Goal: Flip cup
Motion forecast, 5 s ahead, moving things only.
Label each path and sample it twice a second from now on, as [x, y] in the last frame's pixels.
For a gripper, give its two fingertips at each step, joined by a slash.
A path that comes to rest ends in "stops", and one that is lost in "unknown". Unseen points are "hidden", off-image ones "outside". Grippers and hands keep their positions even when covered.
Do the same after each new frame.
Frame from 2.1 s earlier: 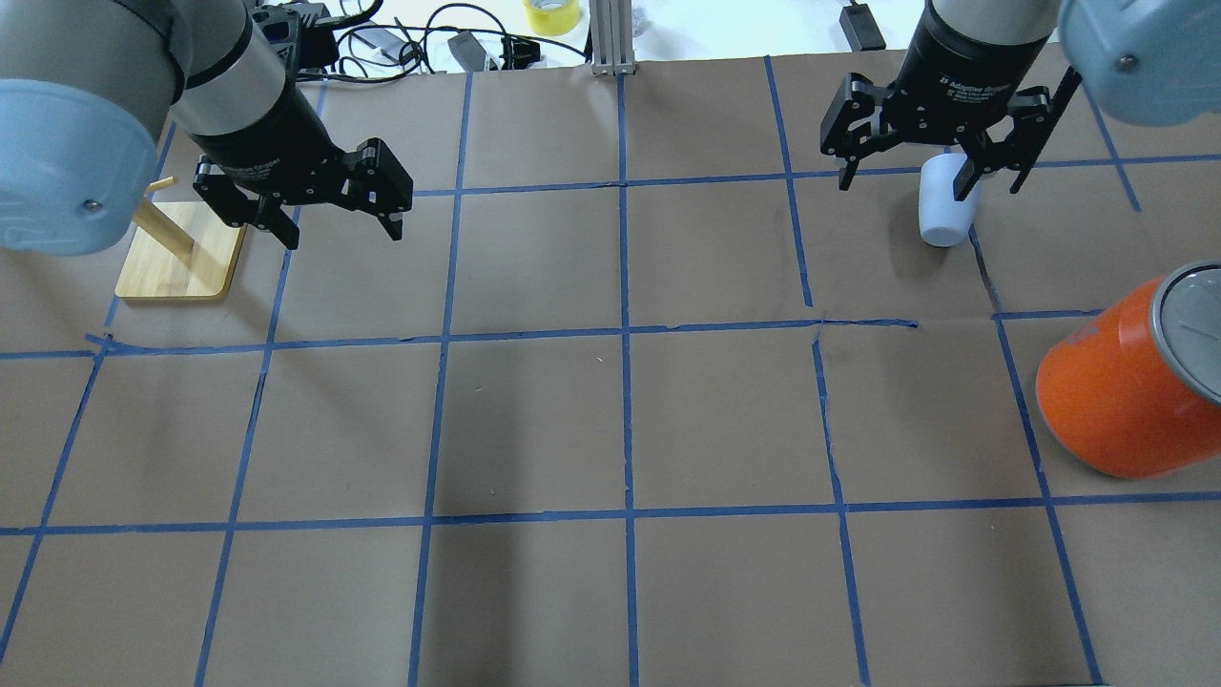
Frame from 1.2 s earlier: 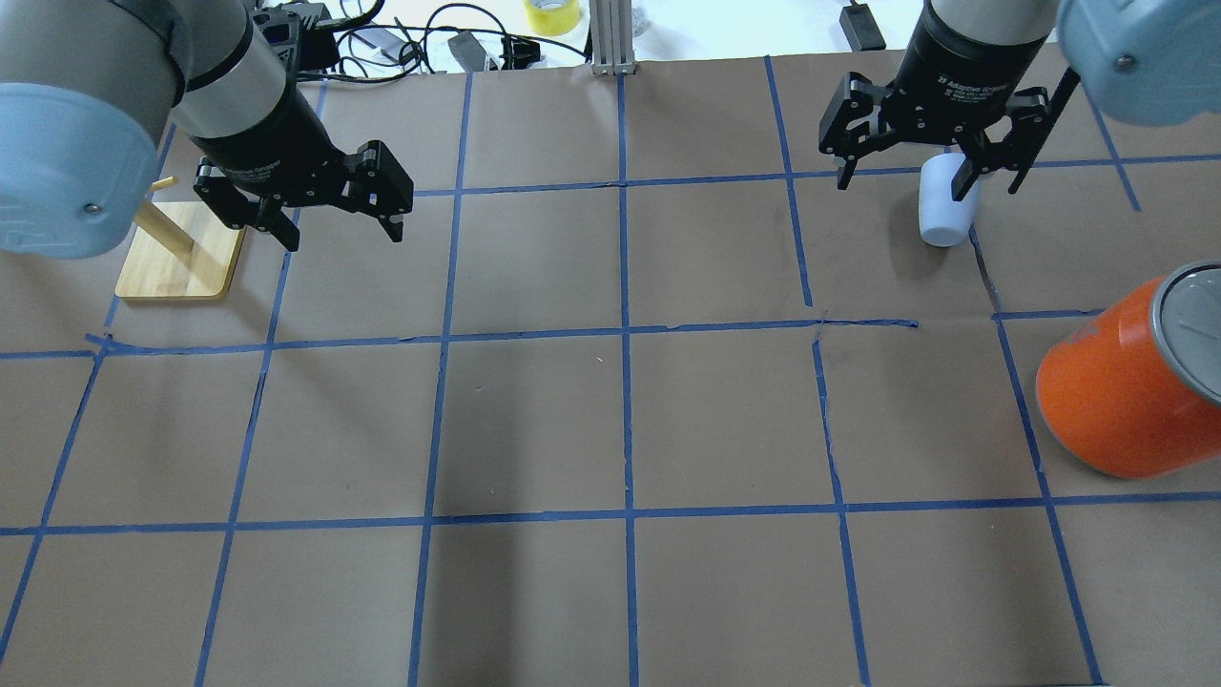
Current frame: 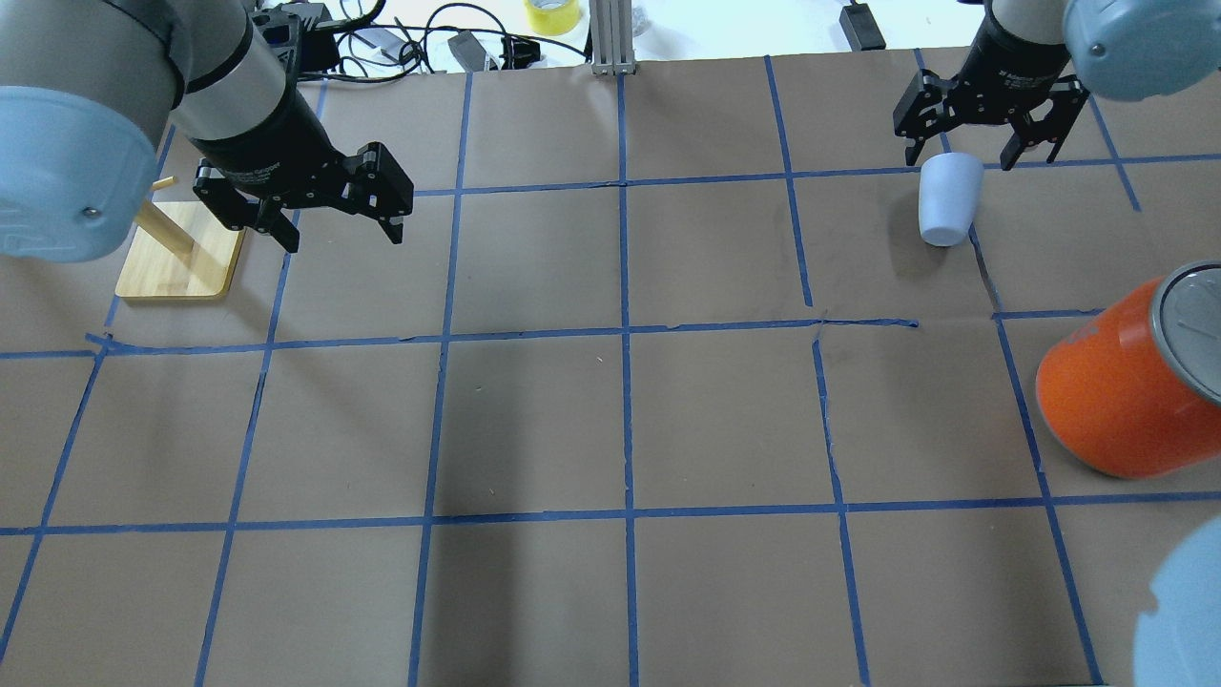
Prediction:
pale blue cup: [948, 198] [948, 198] [948, 198] [951, 197] [952, 189] [940, 168] [864, 172] [761, 195] [678, 219] [634, 248] [590, 276]
robot's right gripper: [915, 158]/[1001, 162] [931, 179]/[1003, 178] [924, 206]/[991, 205] [926, 201]/[976, 200] [942, 189]/[957, 186] [928, 172]/[941, 162] [853, 188]/[856, 174] [742, 214]/[741, 200] [621, 249]/[621, 235] [573, 284]/[572, 270] [574, 300]/[575, 286]

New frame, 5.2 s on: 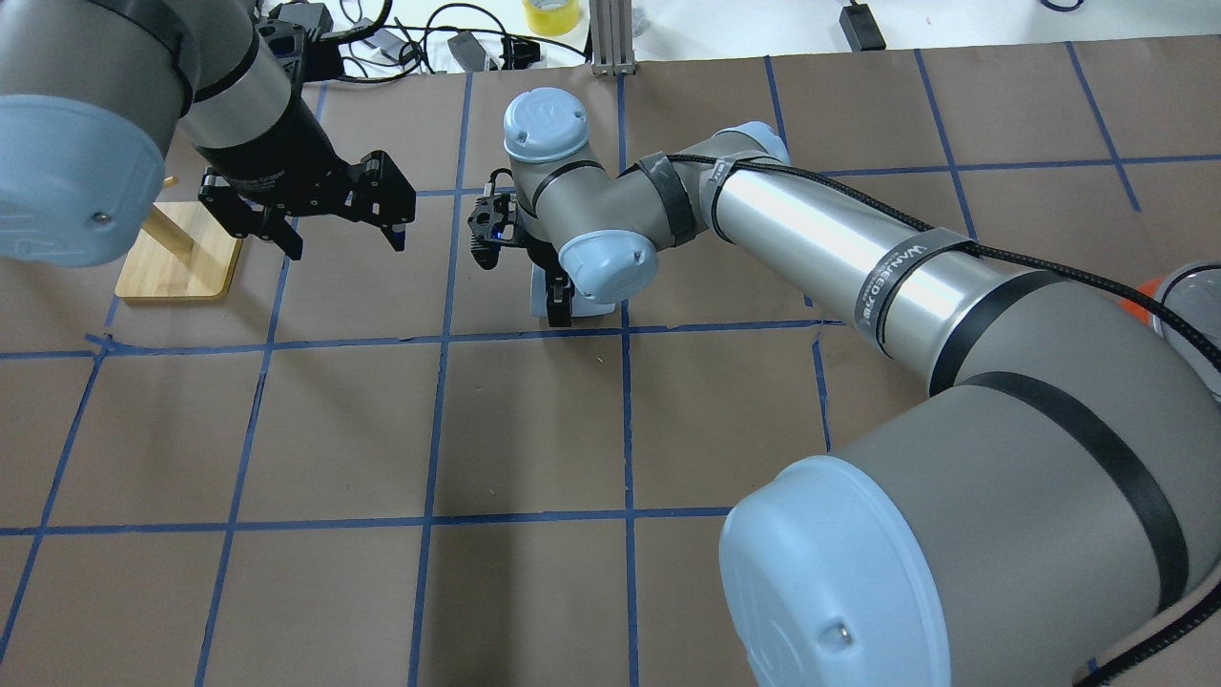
robot's left gripper: [305, 252]/[398, 243] [304, 252]/[398, 243] [305, 252]/[398, 243] [306, 254]/[400, 244] [307, 254]/[400, 245] [310, 255]/[402, 245] [314, 257]/[405, 248] [329, 255]/[418, 242] [372, 245]/[451, 224] [449, 242]/[504, 207] [500, 263]/[542, 227]
robot's right gripper: [568, 305]/[568, 289] [546, 318]/[550, 262] [603, 242]/[617, 182] [748, 164]/[792, 103] [818, 130]/[907, 96] [818, 130]/[916, 142] [839, 178]/[935, 188] [845, 199]/[946, 208] [840, 205]/[942, 213] stops

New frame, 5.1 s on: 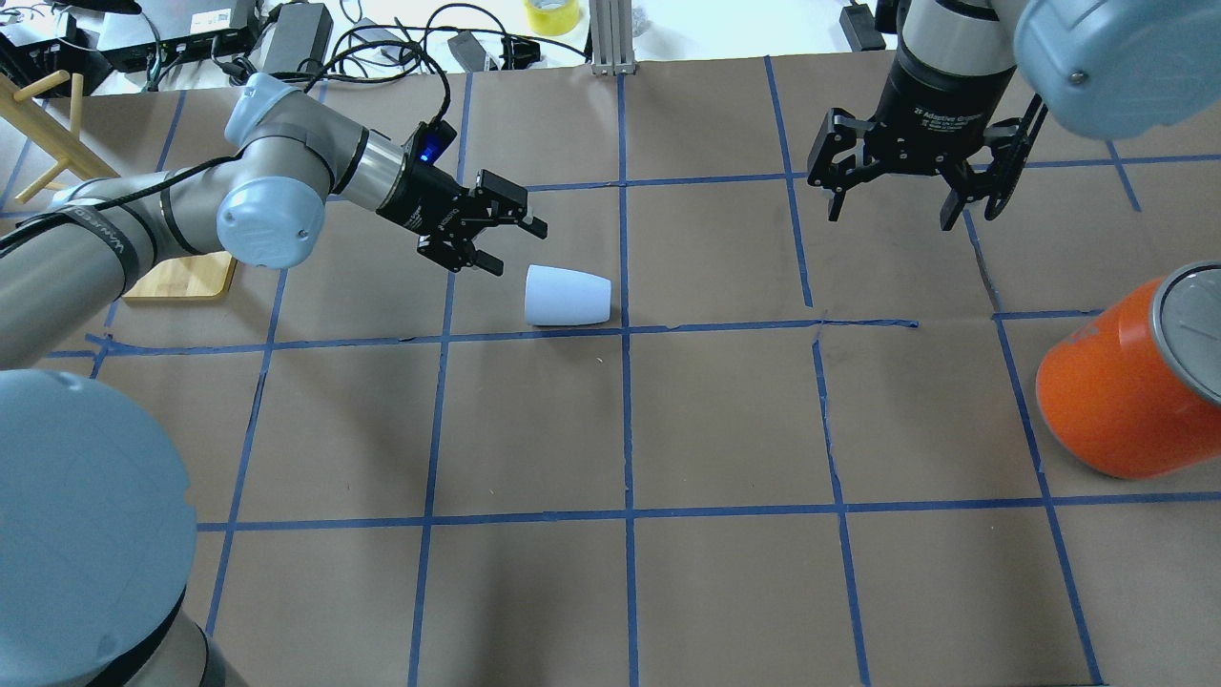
pale blue cup: [567, 296] [567, 296] [567, 296] [572, 293] [543, 281] [467, 252] [384, 221] [370, 218] [359, 218] [354, 226] [351, 226]
robot's left gripper: [503, 266]/[544, 231] [517, 283]/[554, 251] [547, 277]/[570, 253] [559, 275]/[571, 261] [556, 253]/[559, 251] [480, 234]/[483, 232] [399, 195]/[402, 195] [379, 190]/[382, 190] [376, 204]/[379, 204] [371, 214]/[374, 214] [339, 199]/[384, 197]

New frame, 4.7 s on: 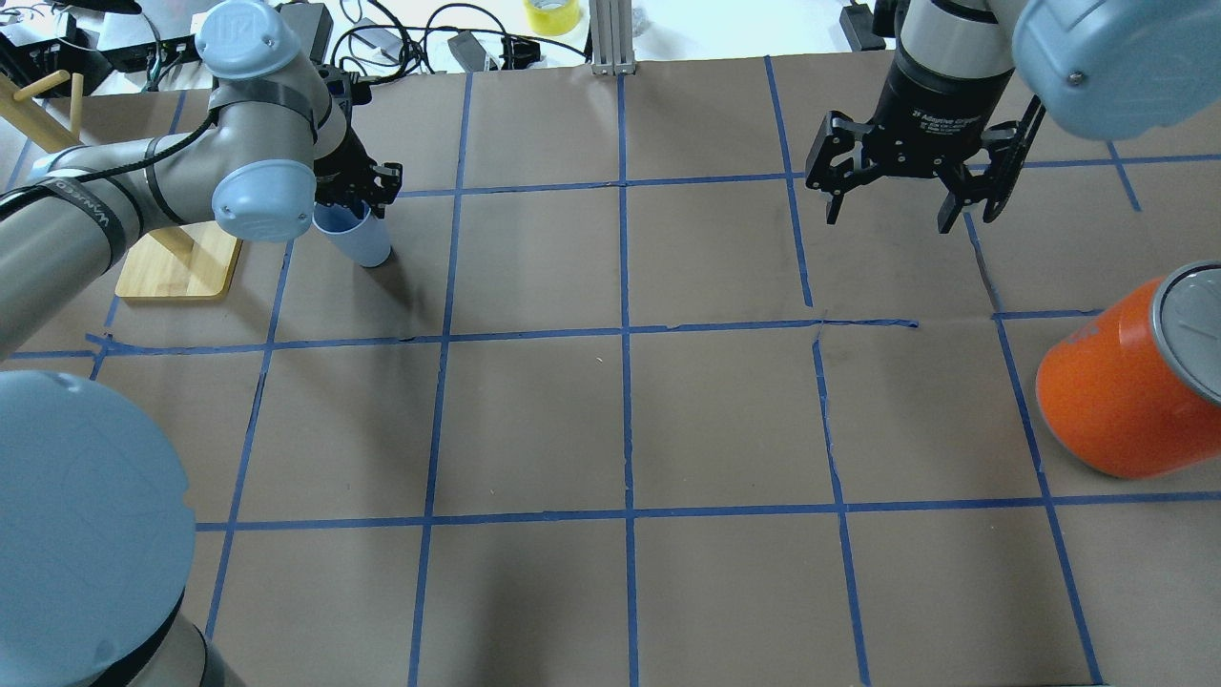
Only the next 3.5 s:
robot's left gripper: [367, 213]/[375, 213] [323, 191]/[384, 189] [284, 199]/[369, 194] [286, 232]/[378, 226] [300, 237]/[392, 234] [277, 228]/[372, 225] [284, 229]/[378, 225] [287, 243]/[381, 239]
robot's right gripper: [836, 216]/[938, 224] [837, 215]/[938, 223] [837, 215]/[939, 223] [837, 215]/[938, 223] [834, 216]/[936, 223] [834, 215]/[935, 222] [833, 195]/[933, 191] [830, 174]/[930, 170]

